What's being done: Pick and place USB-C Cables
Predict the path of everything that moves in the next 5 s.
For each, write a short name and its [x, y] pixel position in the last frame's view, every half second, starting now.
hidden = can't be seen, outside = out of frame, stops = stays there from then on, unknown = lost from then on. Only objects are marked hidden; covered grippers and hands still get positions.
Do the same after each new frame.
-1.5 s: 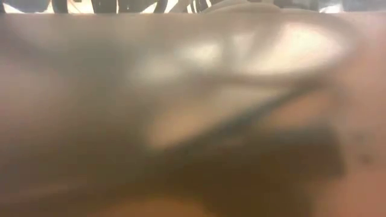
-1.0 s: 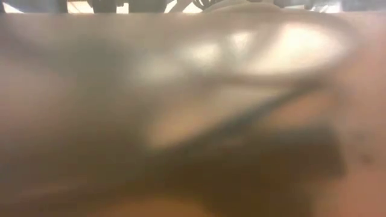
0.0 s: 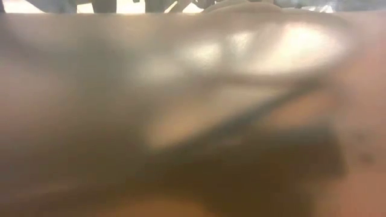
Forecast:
coiled light-colored cable: [258, 41] [258, 41] [258, 41] [258, 41] [258, 41] [258, 41] [258, 41] [259, 43] [264, 50] stops

